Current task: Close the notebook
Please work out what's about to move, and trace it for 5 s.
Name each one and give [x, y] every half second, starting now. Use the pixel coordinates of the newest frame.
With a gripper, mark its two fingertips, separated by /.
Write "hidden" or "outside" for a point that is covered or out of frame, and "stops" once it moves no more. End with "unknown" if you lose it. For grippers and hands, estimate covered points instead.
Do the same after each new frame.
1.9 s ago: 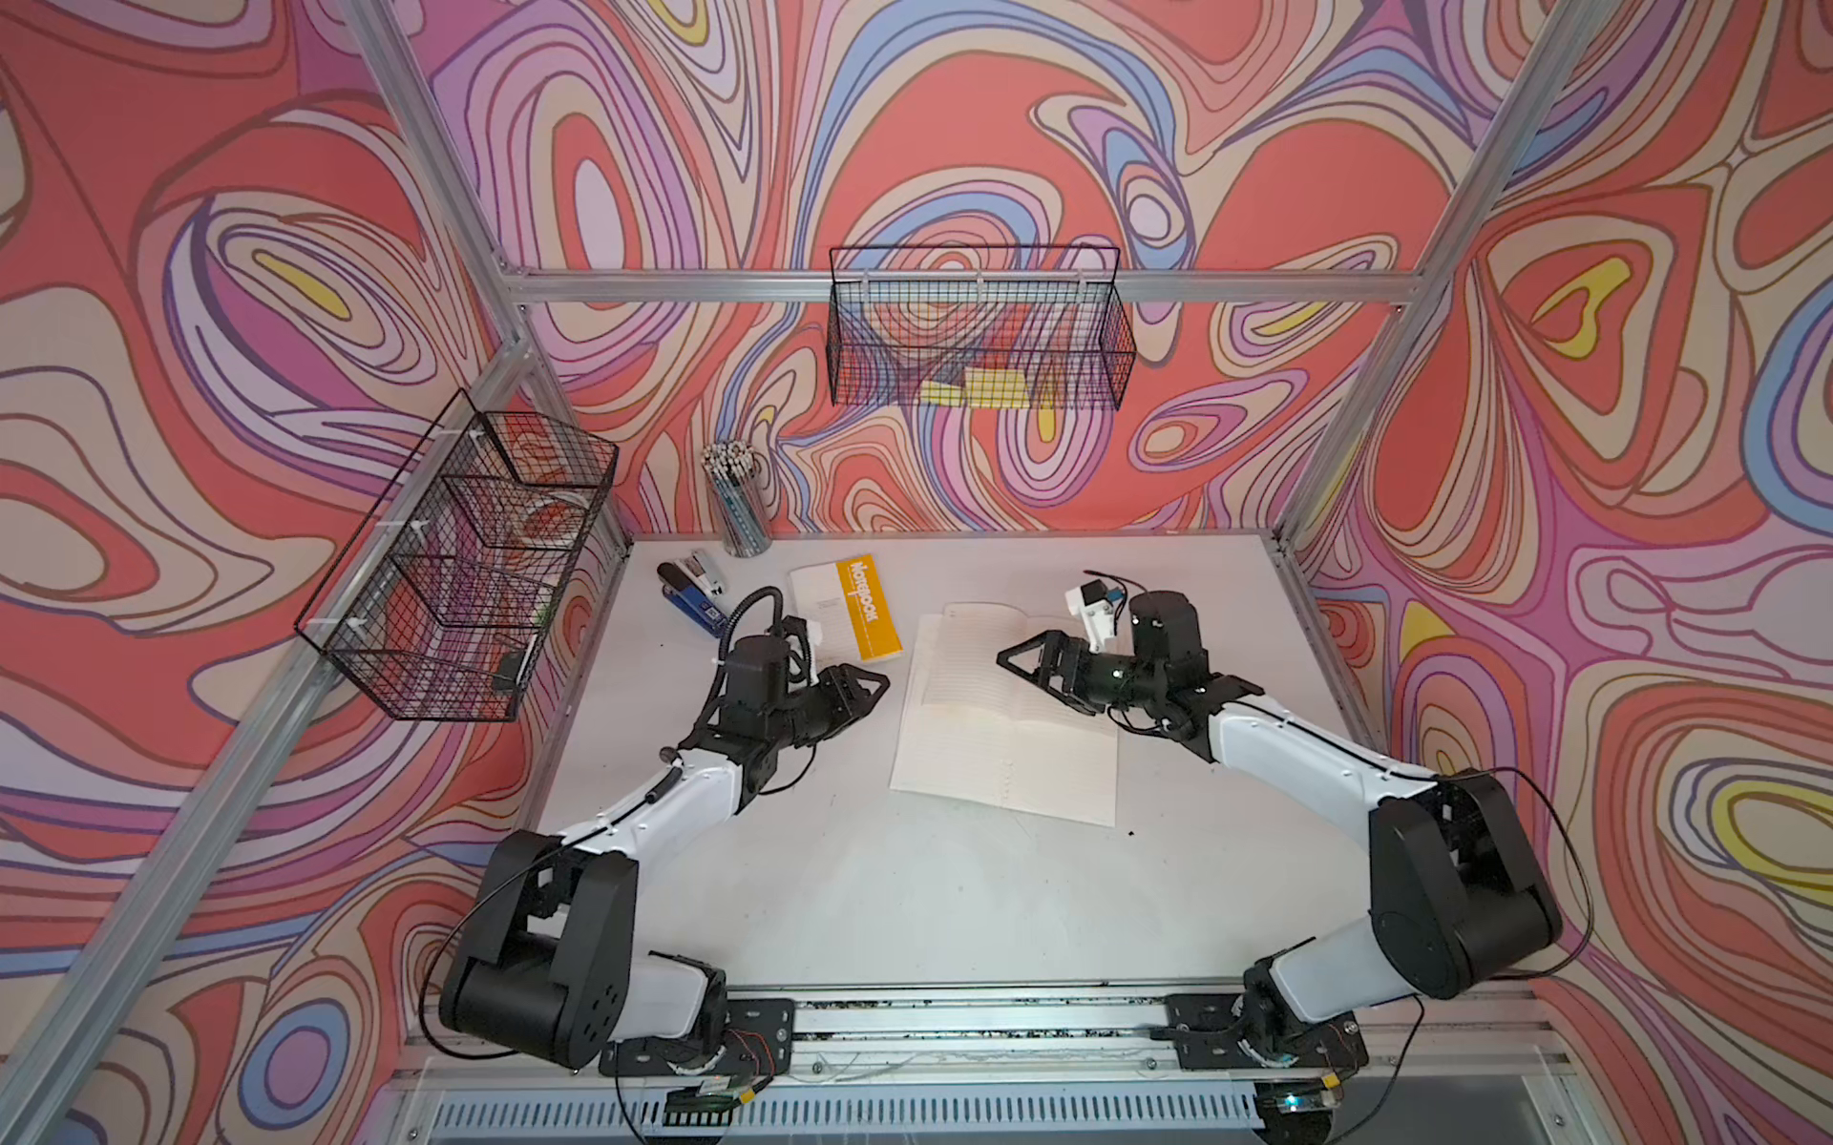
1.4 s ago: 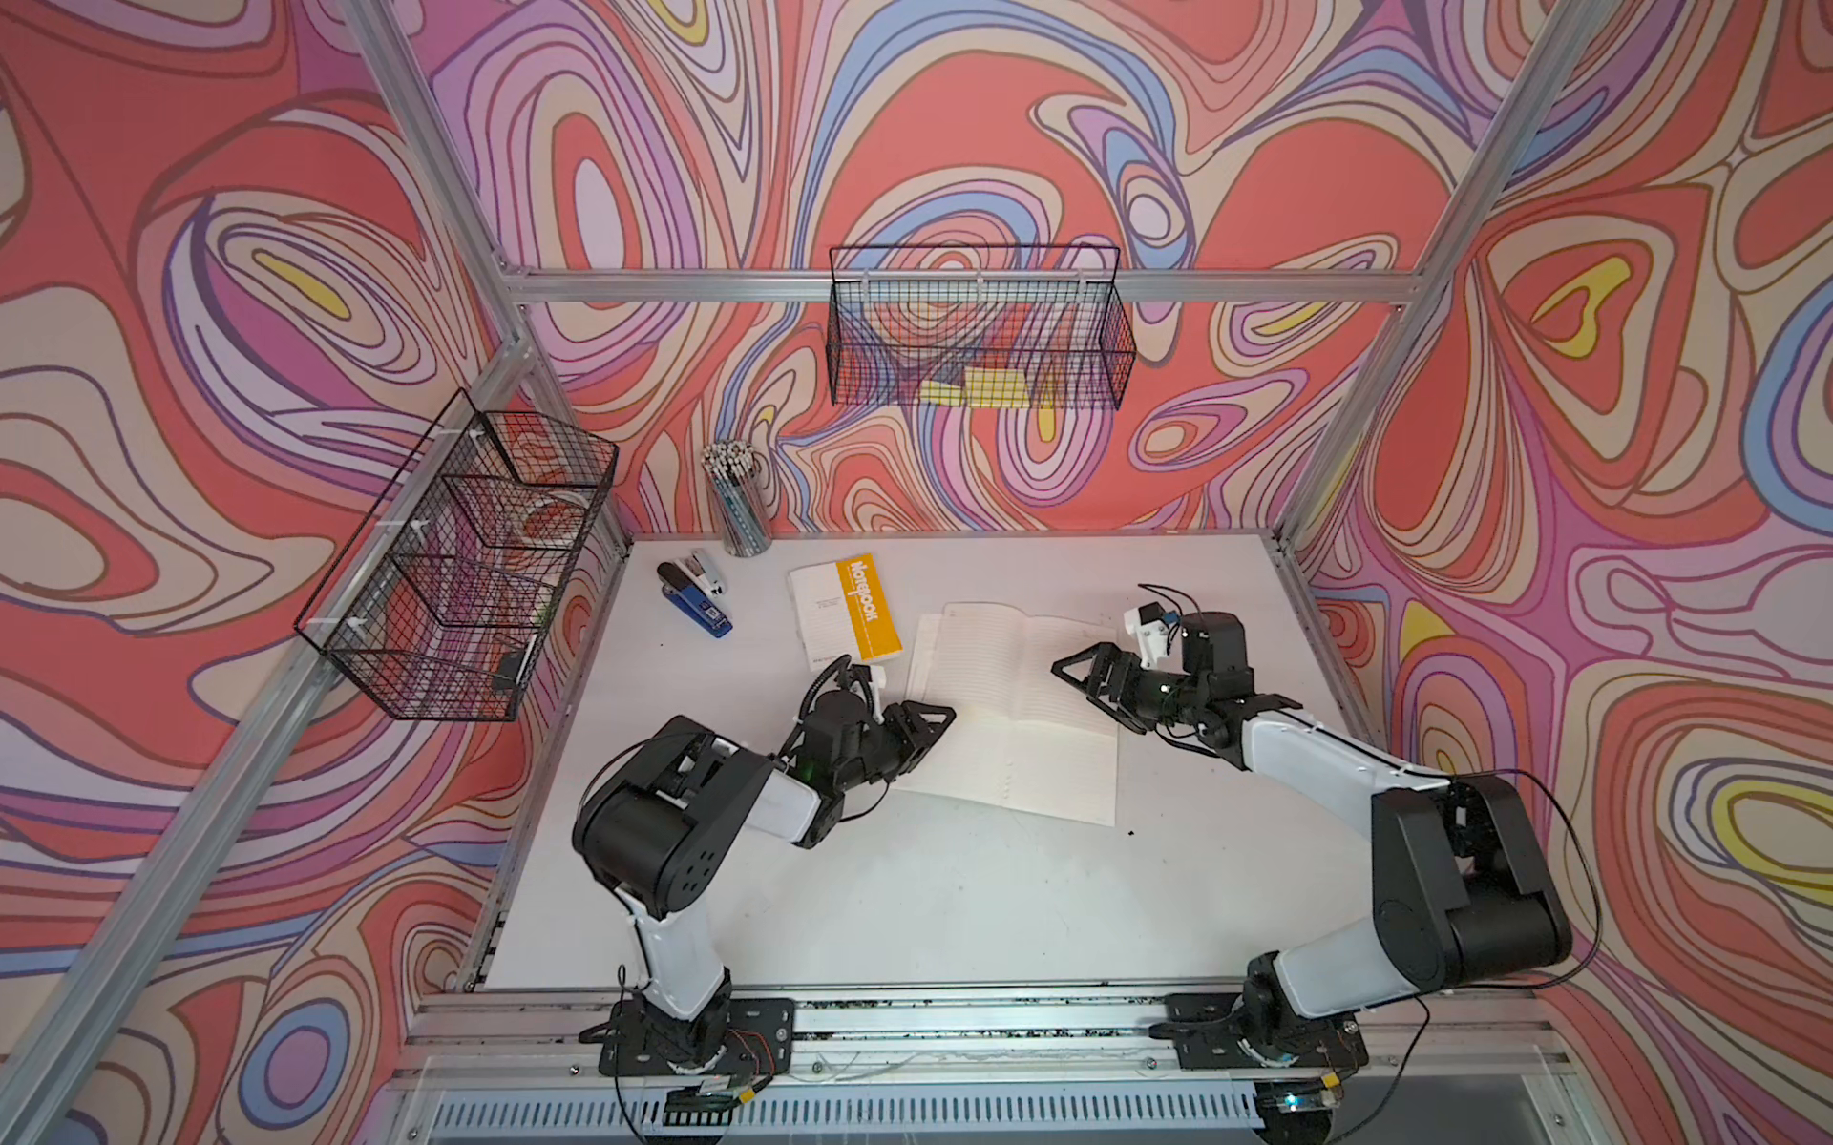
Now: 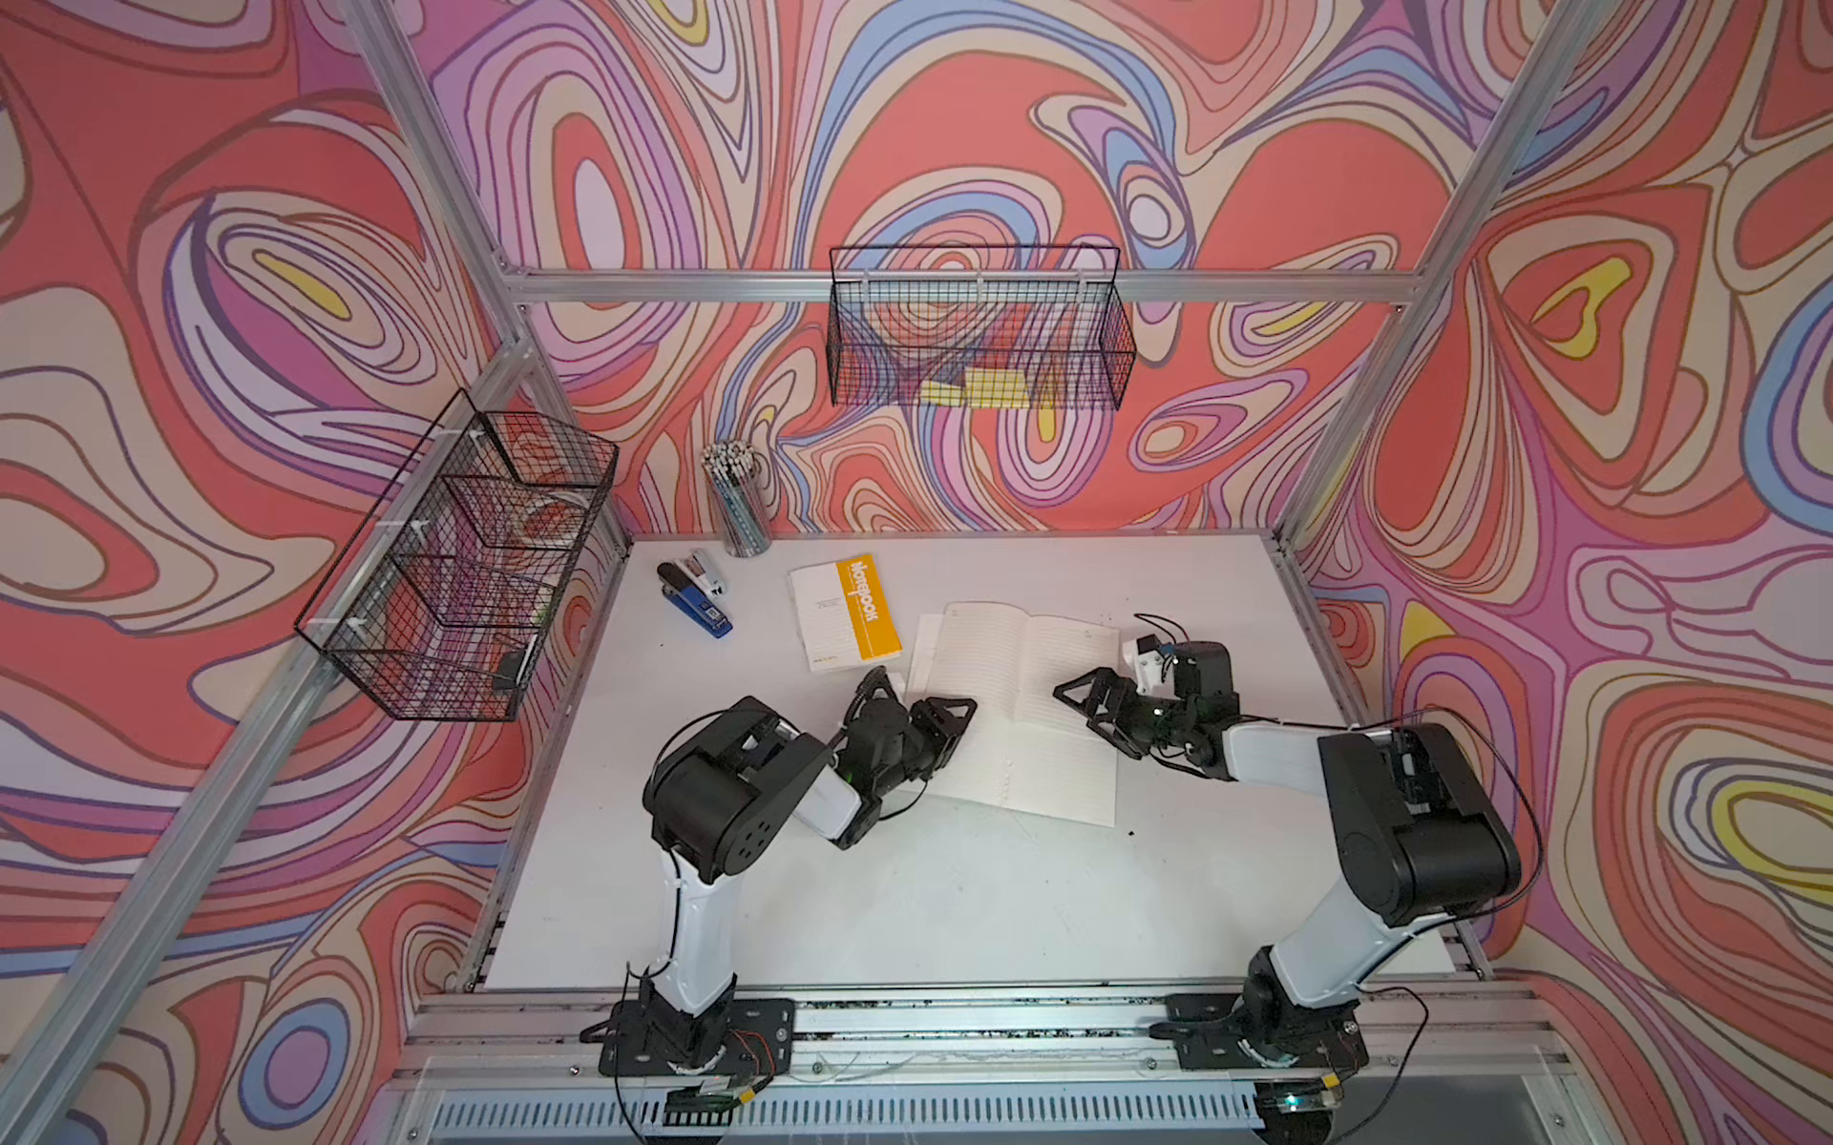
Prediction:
white and orange notebook: [1014, 676] [1014, 676] [1017, 673] [1020, 670] [1009, 682] [998, 694] [998, 705] [1005, 716] [1014, 733] stops
robot's left gripper: [967, 721]/[976, 704] [966, 724]/[974, 707] [968, 704]/[973, 694] [973, 695]/[973, 694] [993, 667]/[994, 667] [932, 666]/[933, 665] [919, 731]/[920, 731] [966, 790]/[967, 791] [985, 799]/[1003, 815] stops
robot's right gripper: [1056, 692]/[1088, 723] [1056, 693]/[1087, 723] [1056, 695]/[1087, 726] [1057, 698]/[1087, 727] [1066, 656]/[1096, 682] [1069, 656]/[1098, 683] [1066, 656]/[1093, 686] [1036, 648]/[1063, 677] [1023, 633]/[1049, 660] [1009, 651]/[1035, 678] [1005, 702]/[1036, 731]

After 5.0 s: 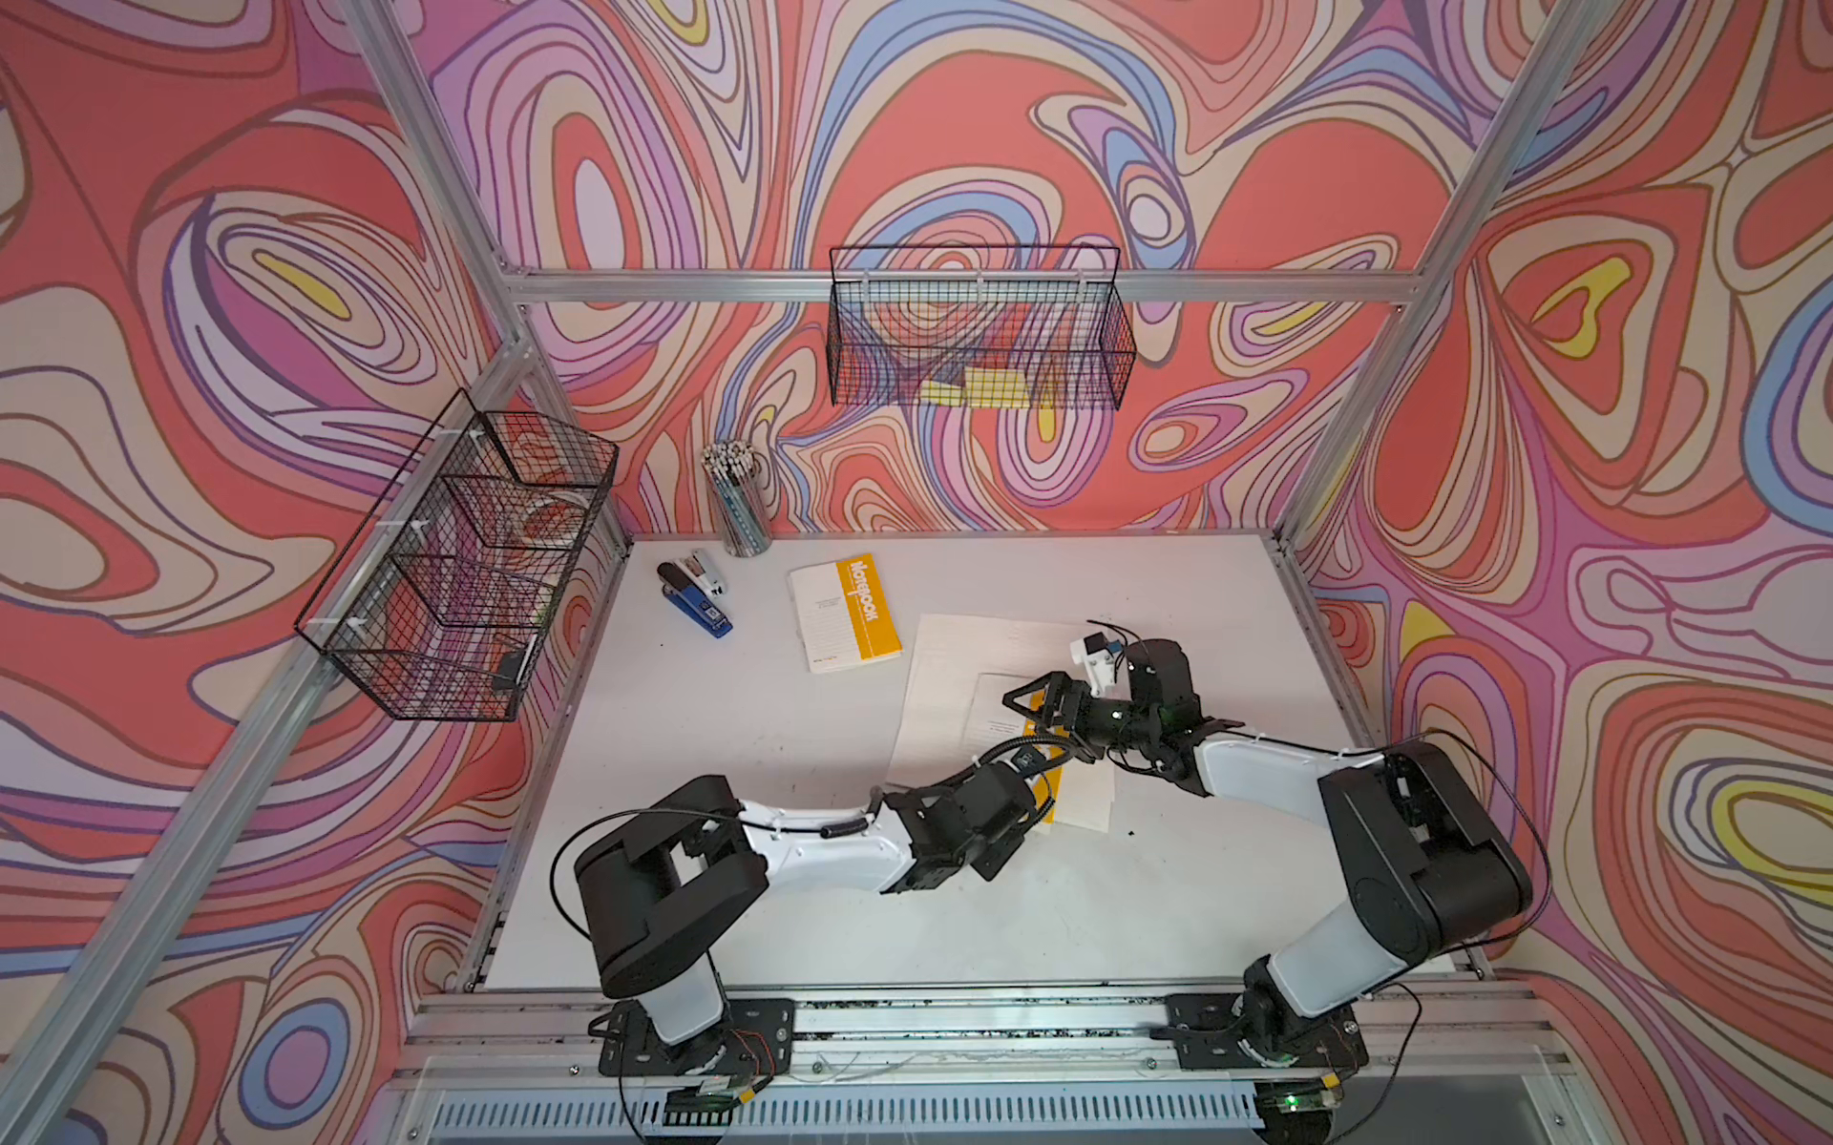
white and orange notebook: [1017, 747] [1013, 751] [1012, 752] [1011, 754] [1011, 753] [1011, 746] [1011, 740] [982, 696] [916, 604] [879, 573] [866, 581]
robot's left gripper: [987, 805]/[1010, 826] [962, 766]/[990, 787] [947, 760]/[967, 766] [961, 740]/[978, 742] [962, 734]/[977, 735] [971, 740]/[981, 740] [980, 737]/[981, 737] [956, 688]/[957, 688] [877, 574]/[878, 573] [841, 577]/[841, 577] [832, 580]/[833, 579]

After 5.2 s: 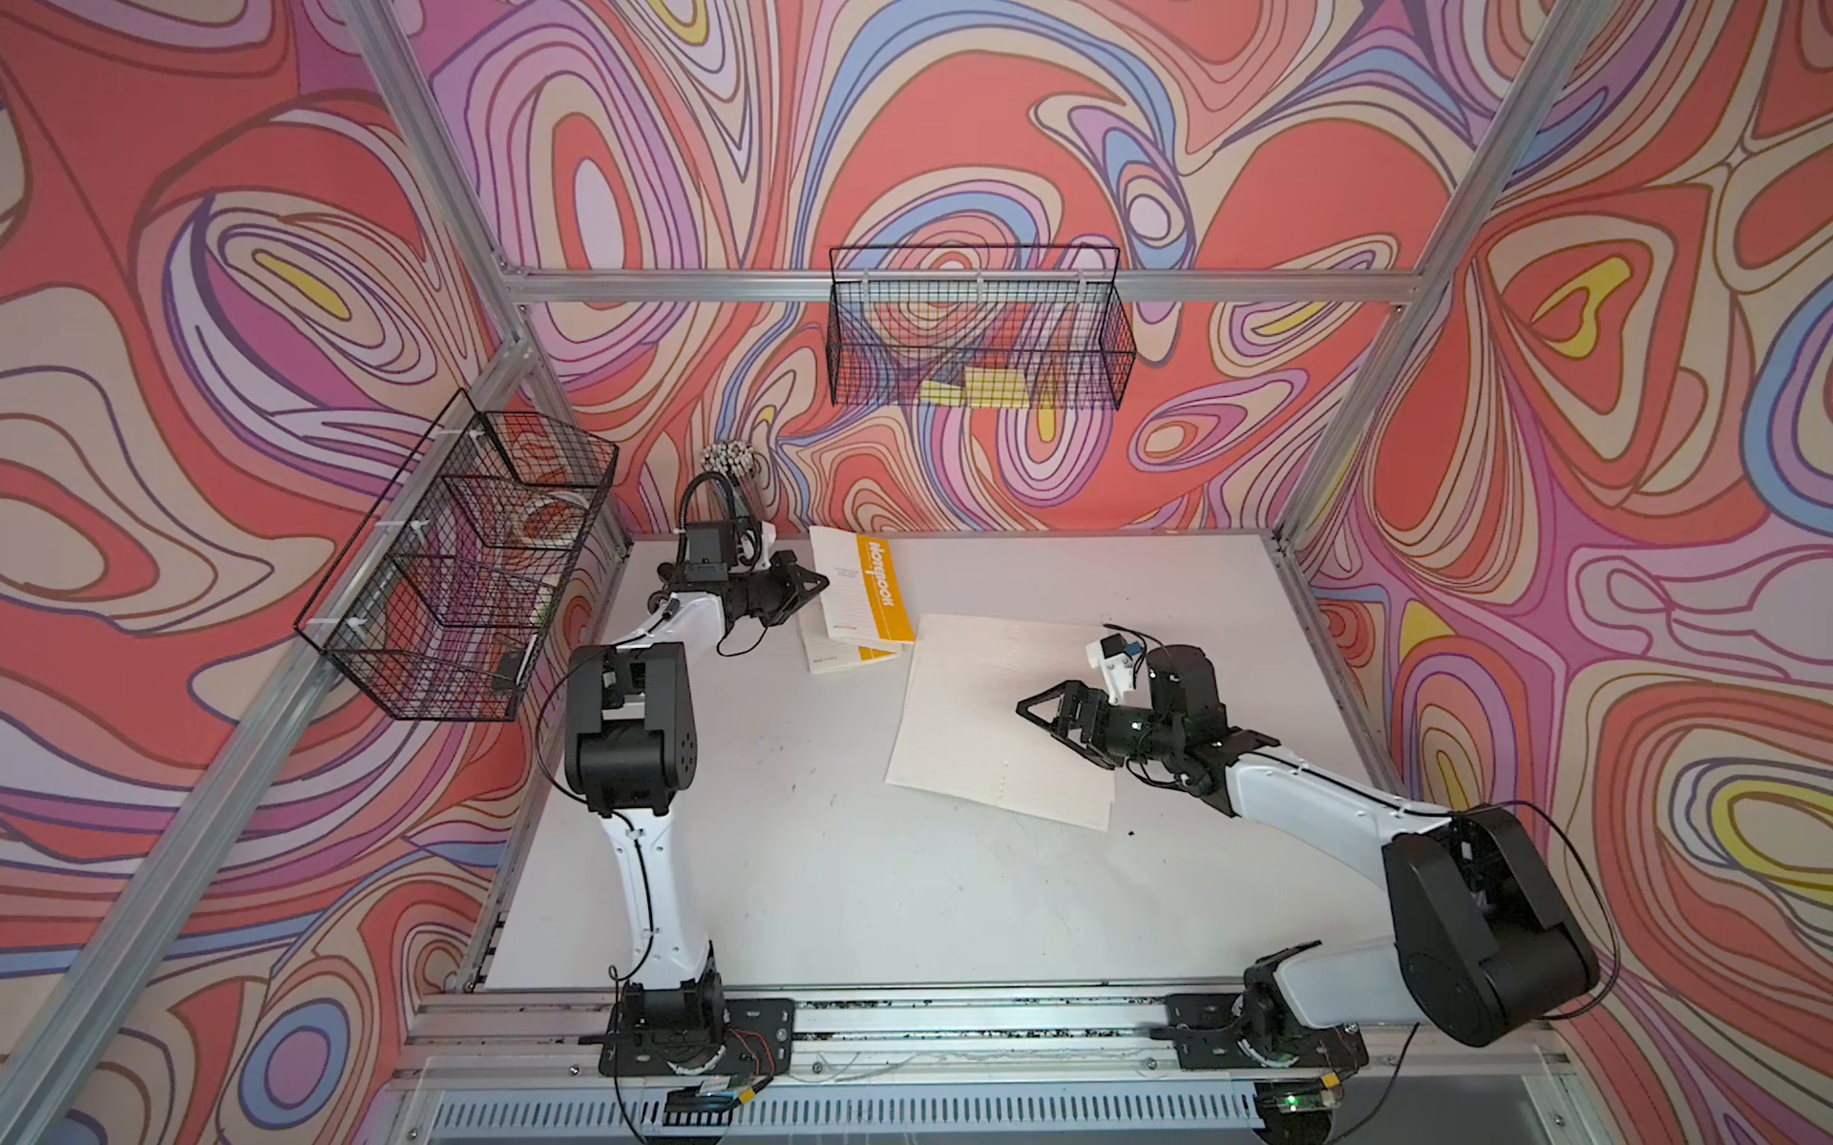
robot's left gripper: [827, 582]/[827, 581] [818, 596]/[819, 595] [811, 606]/[812, 605] [804, 619]/[809, 615] [797, 624]/[807, 617] [781, 601]/[800, 591] [810, 598]/[833, 589] [841, 679]/[863, 670] [855, 762]/[876, 749] [861, 771]/[883, 759] [863, 788]/[884, 771]
robot's right gripper: [1018, 708]/[1051, 732] [1018, 710]/[1051, 735] [1015, 708]/[1049, 734] [1015, 707]/[1049, 733] [1015, 706]/[1048, 732] [1015, 704]/[1048, 730] [1010, 674]/[1044, 695] [1030, 671]/[1064, 695] [1057, 692]/[1093, 718] [1069, 710]/[1103, 741] [1062, 715]/[1094, 749]

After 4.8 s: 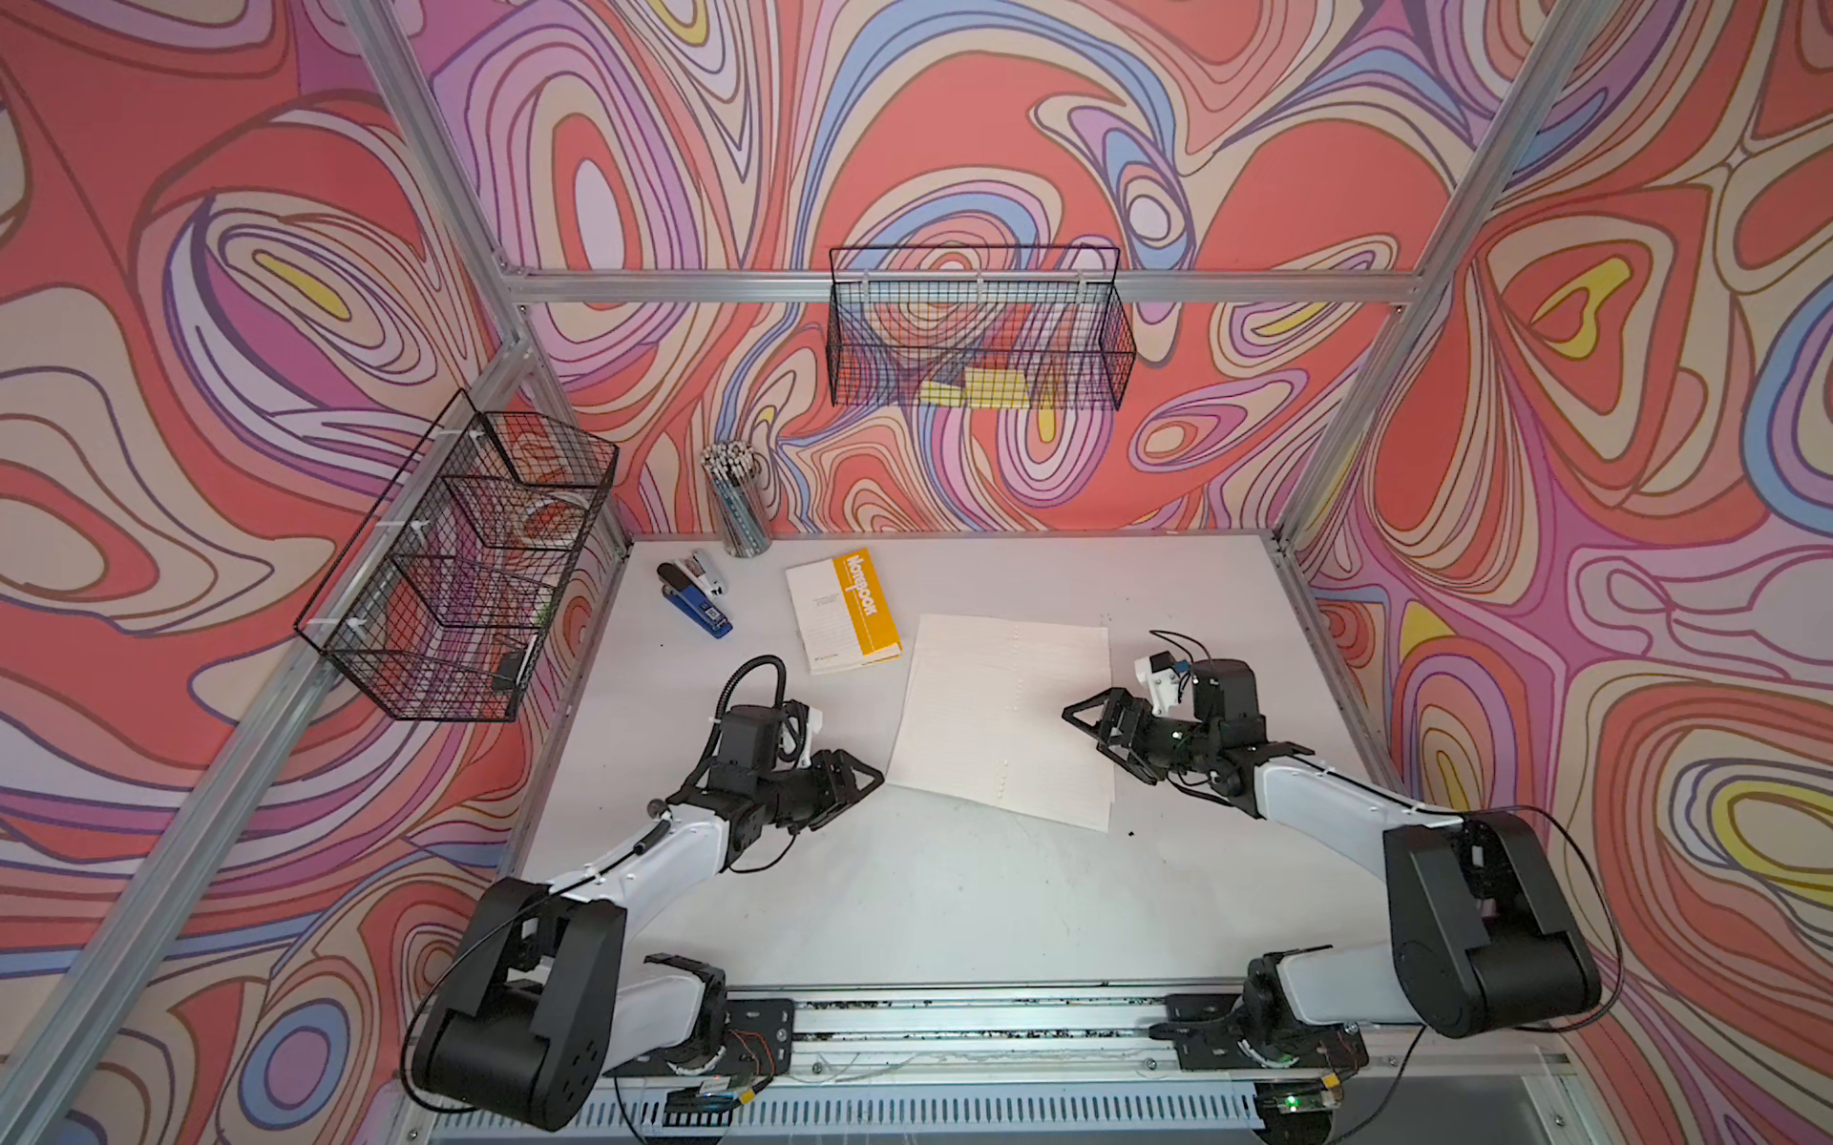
green-covered notebook: [1008, 739] [1008, 739] [1008, 739] [1008, 739] [1008, 739] [1008, 740] [1008, 742] [1005, 747] [1001, 749] [987, 741] [966, 732]
robot's left gripper: [860, 794]/[881, 778] [867, 793]/[888, 776] [902, 810]/[922, 788] [938, 814]/[952, 794] [953, 804]/[959, 786] [957, 793]/[962, 776] [958, 785]/[958, 783] [941, 796]/[941, 795] [964, 769]/[965, 768] [937, 767]/[939, 767] [906, 757]/[907, 757]

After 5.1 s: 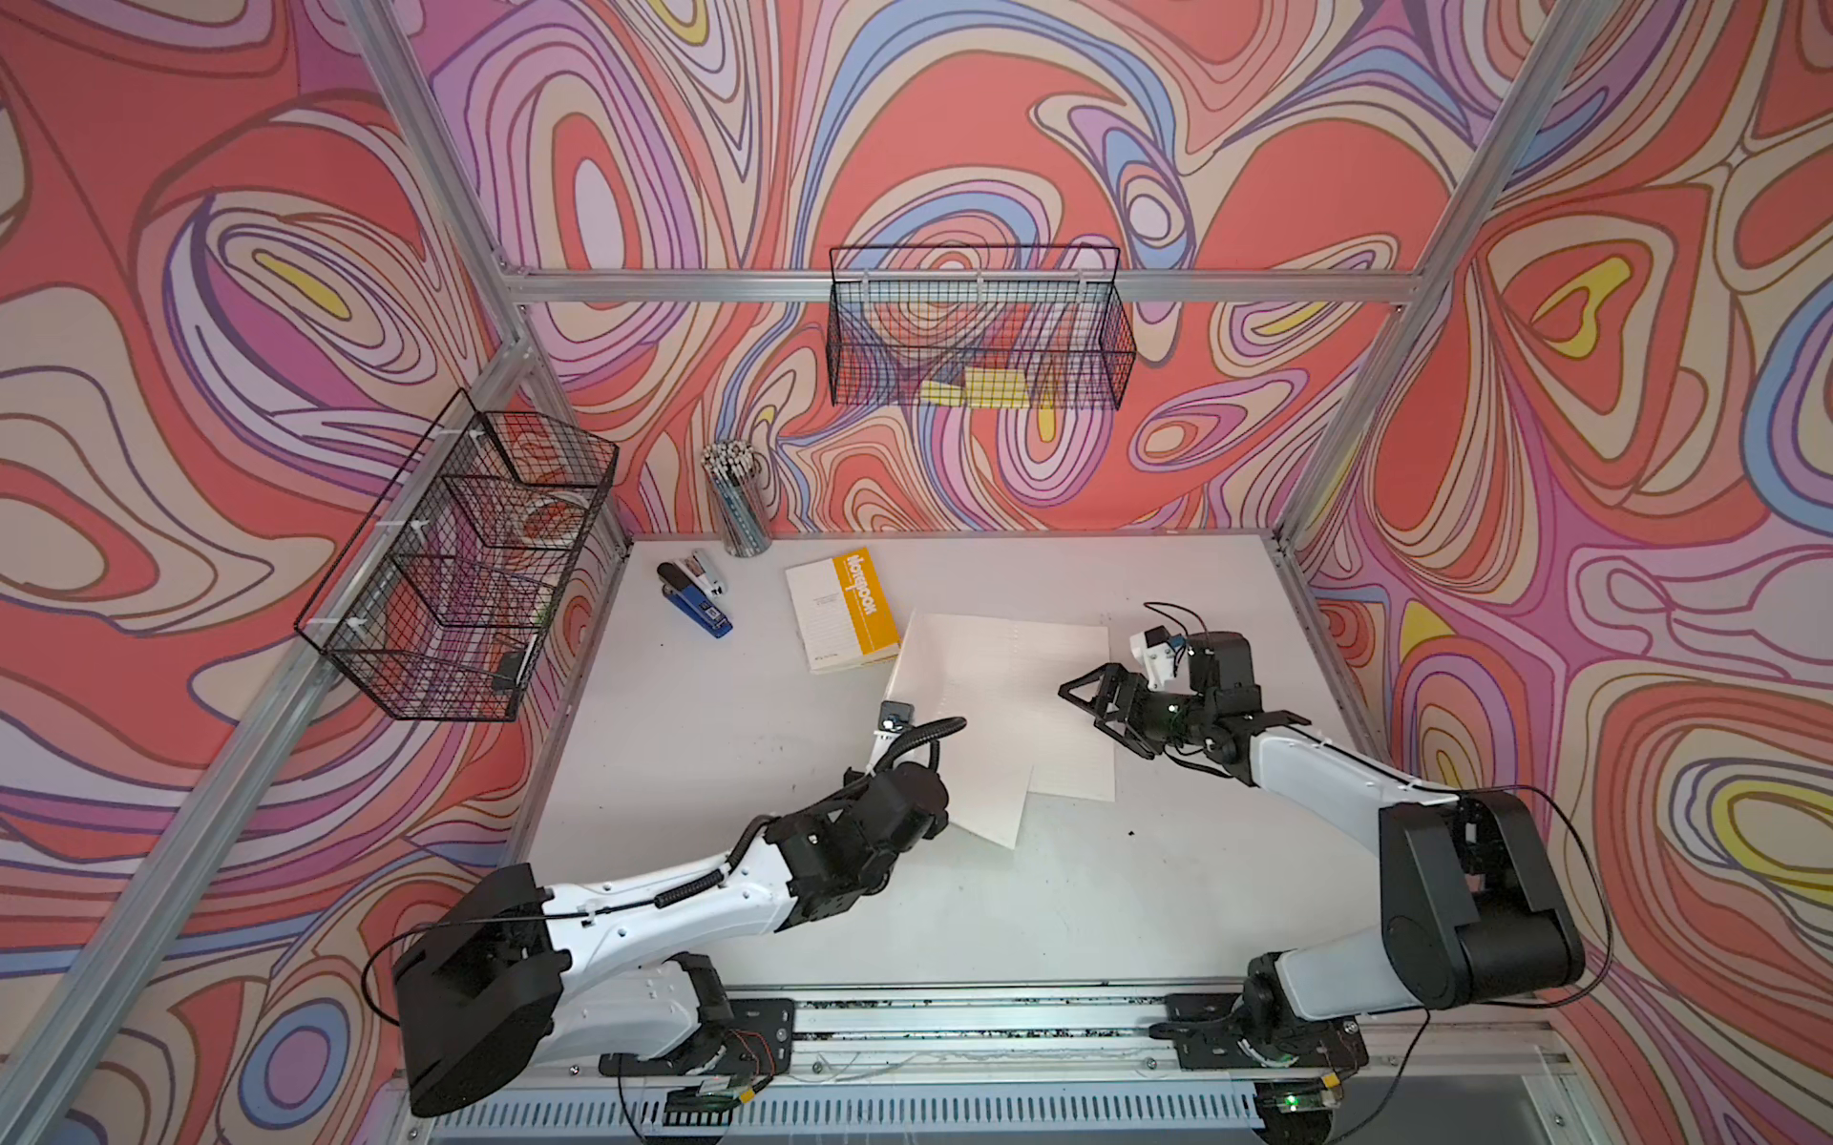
green-covered notebook: [965, 733] [981, 731] [1001, 736] [1026, 752] [1037, 759] [1038, 773] [1041, 789] [1050, 799] [1056, 803] [1048, 796] [1037, 789]
robot's left gripper: [910, 758]/[912, 758] [944, 776]/[946, 777] [964, 792]/[965, 793] [1000, 818]/[1000, 820] [1002, 819]/[1003, 820] [1001, 821]/[1003, 825] [988, 816]/[1008, 855] [998, 833]/[1021, 883] [1009, 826]/[1032, 876] [998, 816]/[1023, 864] [990, 819]/[1018, 873]
robot's right gripper: [1061, 690]/[1095, 722] [1061, 659]/[1093, 689] [1060, 658]/[1092, 689] [1059, 653]/[1088, 685] [1033, 699]/[1063, 730] [1034, 717]/[1066, 750] [1032, 722]/[1065, 755] [1033, 723]/[1065, 756] [1037, 720]/[1070, 752] [1037, 757]/[1073, 790] [1027, 759]/[1061, 791]

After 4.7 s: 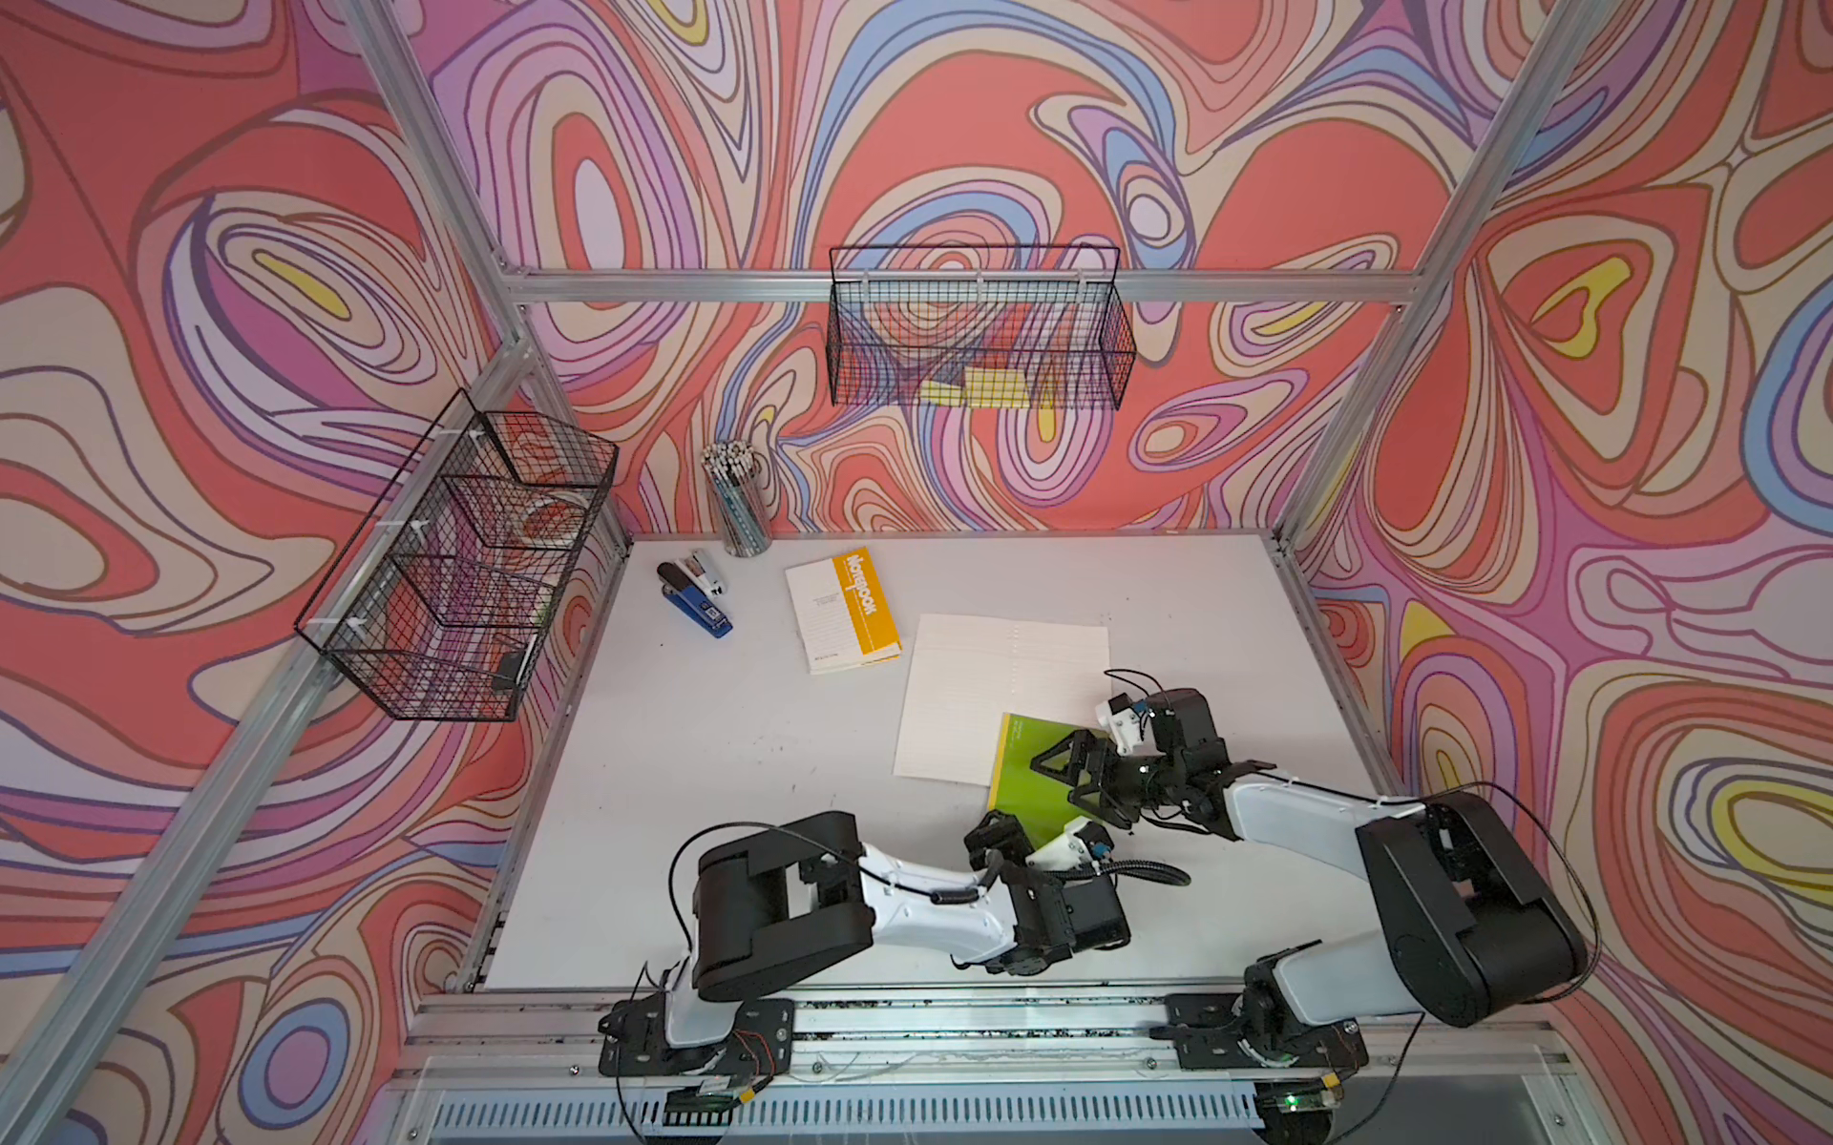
green-covered notebook: [1042, 793] [1034, 787] [1037, 787] [1040, 790] [1040, 790] [1041, 790] [1044, 789] [1053, 780] [1056, 757] [1022, 718] [970, 658]
robot's left gripper: [993, 814]/[1020, 861] [992, 825]/[1019, 888] [964, 781]/[1008, 820] [976, 798]/[1005, 795] [976, 813]/[1001, 805] [986, 809]/[1009, 801] [998, 816]/[1002, 814] [1005, 809]/[1007, 808] [1015, 783]/[1017, 782] [981, 745]/[983, 744] [926, 684]/[928, 683]
robot's right gripper: [1032, 765]/[1069, 799] [1023, 755]/[1056, 786] [1023, 756]/[1058, 786] [1027, 756]/[1063, 786] [1028, 757]/[1064, 787] [1027, 757]/[1063, 786] [1029, 755]/[1064, 785] [1029, 752]/[1065, 782] [1027, 708]/[1063, 737] [1025, 694]/[1063, 721] [1030, 690]/[1068, 715]

